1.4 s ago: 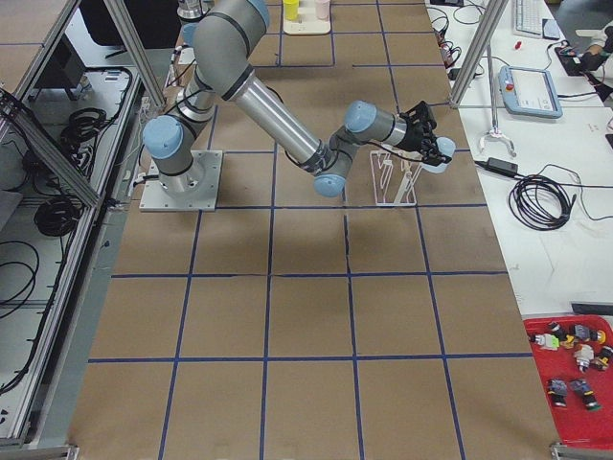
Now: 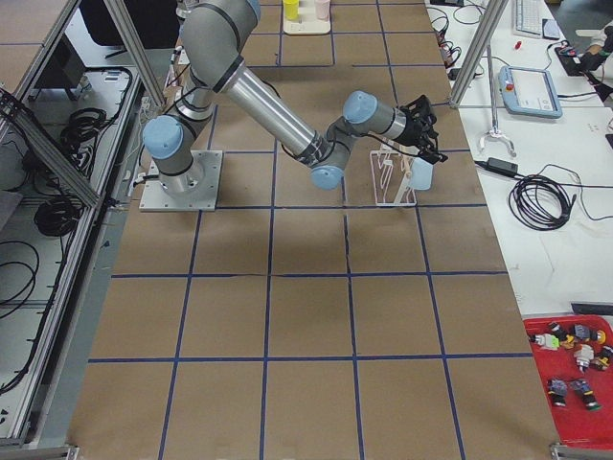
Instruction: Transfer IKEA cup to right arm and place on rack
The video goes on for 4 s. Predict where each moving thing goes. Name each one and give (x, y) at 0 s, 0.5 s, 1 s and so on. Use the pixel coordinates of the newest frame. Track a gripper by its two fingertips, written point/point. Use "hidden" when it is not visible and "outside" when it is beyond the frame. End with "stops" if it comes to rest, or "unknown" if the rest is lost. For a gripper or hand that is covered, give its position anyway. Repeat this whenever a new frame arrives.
robot's right gripper: (438, 137)/(446, 159) (424, 124)/(430, 148) (380, 105)/(384, 126) (345, 81)/(348, 100) (317, 62)/(319, 80) stops

